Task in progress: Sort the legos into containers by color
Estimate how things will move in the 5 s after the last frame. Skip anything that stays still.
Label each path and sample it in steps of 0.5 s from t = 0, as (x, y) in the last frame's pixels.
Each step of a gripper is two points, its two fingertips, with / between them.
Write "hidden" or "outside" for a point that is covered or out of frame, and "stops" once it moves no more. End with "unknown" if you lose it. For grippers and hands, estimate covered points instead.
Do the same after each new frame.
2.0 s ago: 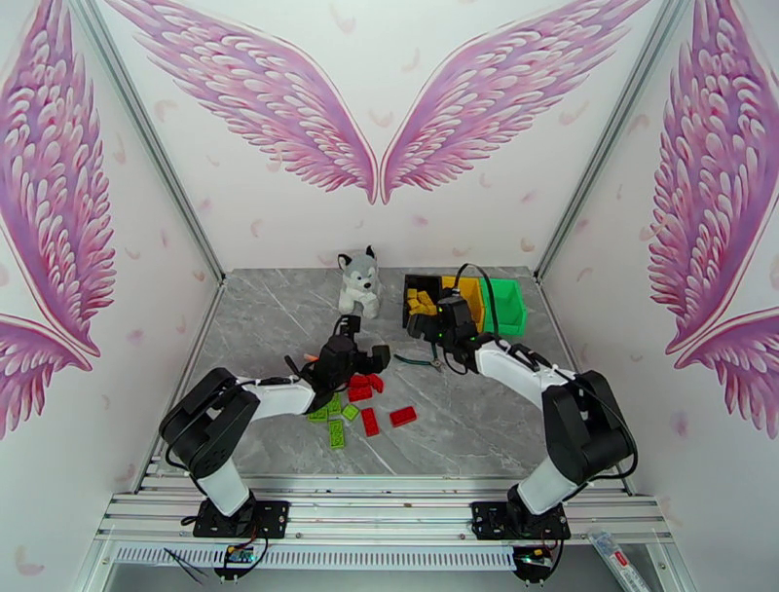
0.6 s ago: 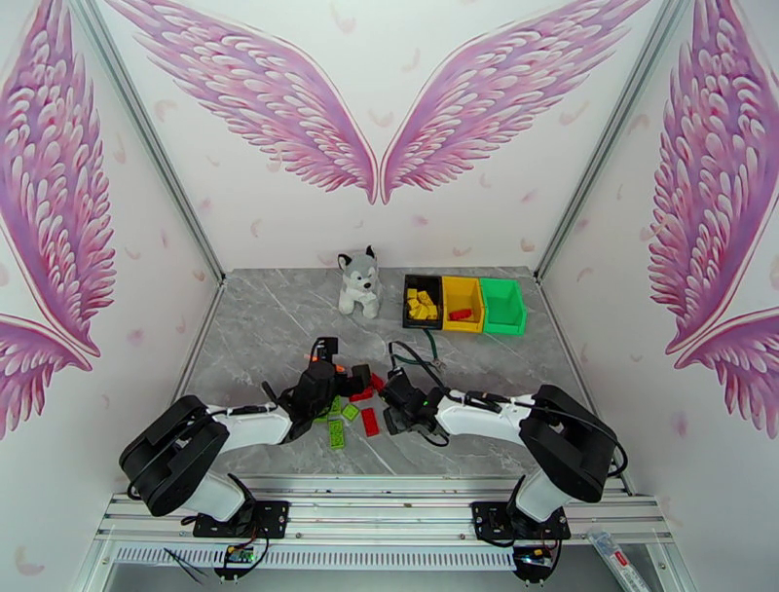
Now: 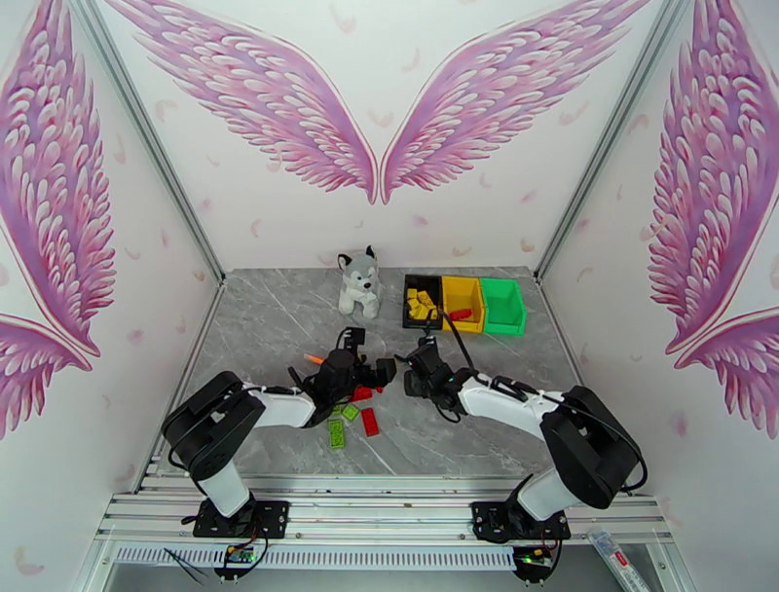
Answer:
left gripper: (360, 348)/(392, 368) (394, 326)/(427, 345) (396, 319)/(426, 337) (397, 312)/(425, 330) (359, 323)/(387, 339) (330, 342)/(360, 354) (313, 358)/(343, 369) (310, 364)/(340, 375) (331, 358)/(362, 372) (365, 345)/(396, 365) (383, 329)/(415, 350)
right gripper: (408, 389)/(411, 374) (439, 343)/(444, 330) (441, 315)/(453, 307) (443, 286)/(461, 284) (413, 318)/(426, 303) (379, 381)/(391, 364) (362, 424)/(377, 407) (361, 434)/(374, 419) (381, 414)/(392, 402) (415, 384)/(424, 372) (434, 337)/(446, 331)

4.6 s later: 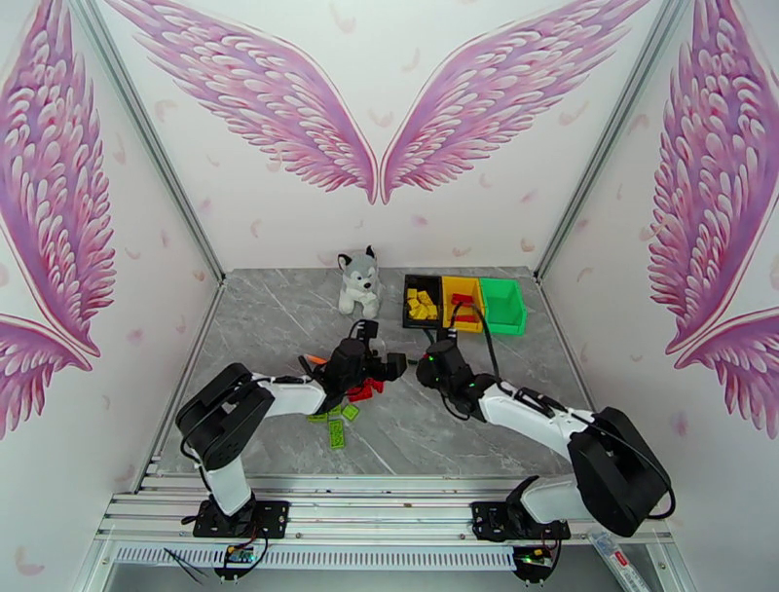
left gripper: (371, 342)/(403, 363) (386, 326)/(418, 347) (390, 317)/(422, 338) (351, 335)/(381, 352) (327, 345)/(357, 359) (321, 348)/(352, 360) (321, 348)/(352, 360) (324, 351)/(355, 363) (340, 347)/(371, 362) (374, 335)/(405, 354) (405, 330)/(435, 352)
right gripper: (421, 378)/(431, 367) (437, 327)/(450, 322) (449, 285)/(465, 285) (421, 303)/(438, 295) (389, 350)/(402, 335) (374, 380)/(387, 367) (373, 388)/(382, 375) (372, 383)/(379, 370) (385, 371)/(392, 359) (421, 352)/(428, 341) (451, 303)/(460, 297)

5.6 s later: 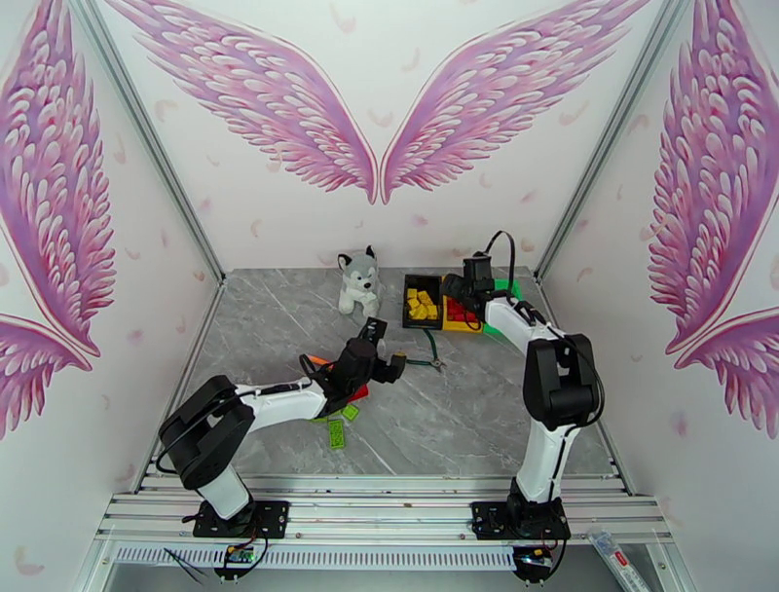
red lego brick: (357, 392) (357, 392) (357, 392) hidden hidden hidden hidden hidden hidden (464, 305) (465, 305)
red lego brick: hidden (354, 381) (354, 381) (353, 382) hidden hidden hidden hidden hidden (458, 297) hidden
left gripper: (374, 341)/(403, 364) (325, 343)/(354, 359) (310, 350)/(340, 363) (302, 355)/(333, 366) (301, 357)/(331, 367) (321, 354)/(351, 367) (354, 348)/(385, 367) (397, 335)/(428, 358) (387, 331)/(419, 353) (368, 335)/(399, 356) (345, 338)/(377, 356)
right gripper: (446, 286)/(464, 284) (387, 324)/(403, 309) (353, 378)/(367, 359) (341, 402)/(353, 379) (344, 402)/(352, 379) (363, 393)/(369, 372) (393, 379)/(399, 361) (448, 328)/(459, 314) (447, 301)/(461, 292) (447, 283)/(466, 281) (442, 292)/(461, 286)

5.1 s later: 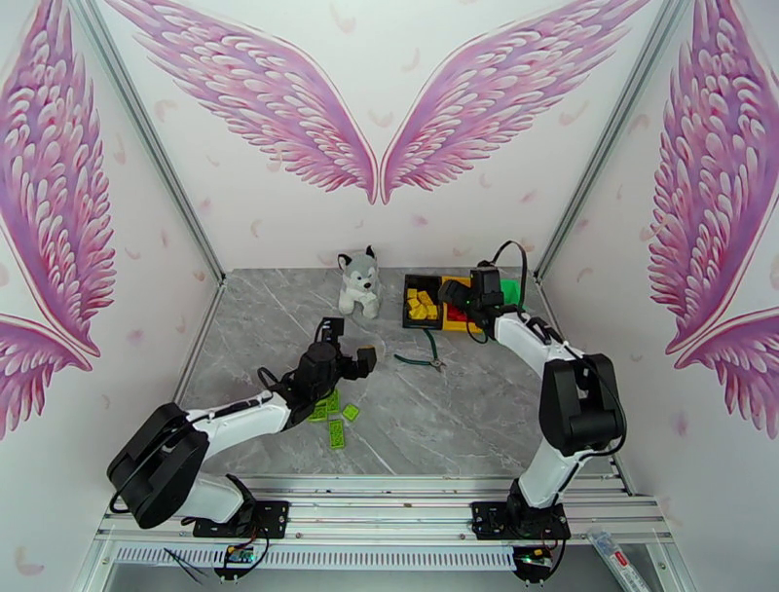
long green lego brick: (336, 434) (336, 434) (336, 434) hidden hidden hidden hidden hidden hidden hidden (497, 313)
left gripper: (341, 339)/(372, 356) (312, 349)/(343, 361) (284, 359)/(314, 365) (277, 362)/(308, 365) (278, 363)/(310, 367) (293, 362)/(323, 370) (347, 341)/(379, 357) (411, 334)/(443, 356) (411, 331)/(443, 354) (383, 337)/(414, 357) (351, 340)/(381, 356)
right gripper: (441, 294)/(460, 287) (394, 348)/(411, 336) (348, 402)/(362, 384) (333, 437)/(346, 413) (329, 453)/(339, 429) (340, 440)/(348, 423) (416, 380)/(424, 367) (478, 335)/(488, 326) (497, 306)/(508, 301) (456, 310)/(473, 302) (403, 340)/(418, 324)

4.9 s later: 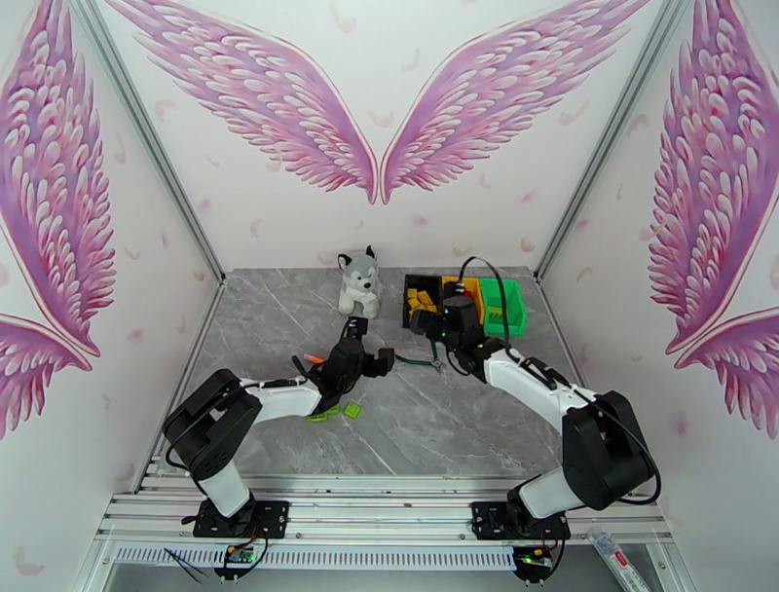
small green lego brick: (353, 410) (353, 410) hidden hidden hidden hidden hidden hidden hidden (492, 302) (492, 302)
left gripper: (360, 339)/(391, 357) (313, 343)/(343, 353) (297, 351)/(327, 358) (299, 353)/(330, 361) (316, 351)/(346, 362) (358, 344)/(390, 362) (398, 337)/(430, 360) (422, 327)/(452, 351) (393, 332)/(423, 356) (348, 335)/(378, 353) (310, 343)/(341, 353)
right gripper: (414, 324)/(430, 309) (359, 403)/(371, 385) (347, 425)/(359, 404) (348, 421)/(358, 405) (364, 405)/(371, 392) (407, 370)/(415, 359) (452, 333)/(462, 326) (487, 299)/(499, 297) (482, 294)/(500, 290) (425, 317)/(441, 305) (371, 374)/(385, 357)

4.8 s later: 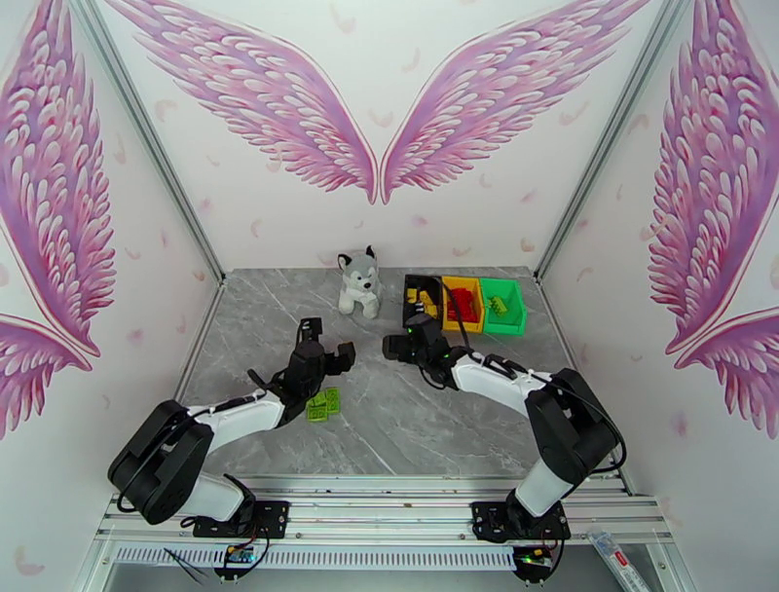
long green lego brick: (332, 401) (332, 401) (332, 401) hidden hidden (357, 396) hidden hidden (497, 305) hidden (497, 301)
left gripper: (320, 337)/(352, 351) (295, 351)/(325, 356) (287, 354)/(317, 358) (276, 355)/(308, 356) (287, 354)/(318, 357) (303, 351)/(333, 359) (363, 345)/(394, 364) (410, 335)/(440, 358) (399, 334)/(428, 358) (370, 334)/(401, 355) (321, 340)/(352, 353)
right gripper: (386, 350)/(400, 335) (348, 411)/(361, 391) (331, 433)/(340, 406) (321, 422)/(327, 400) (336, 414)/(341, 394) (358, 407)/(362, 389) (426, 368)/(432, 354) (480, 323)/(489, 313) (492, 299)/(509, 295) (481, 297)/(501, 291) (405, 332)/(422, 319)

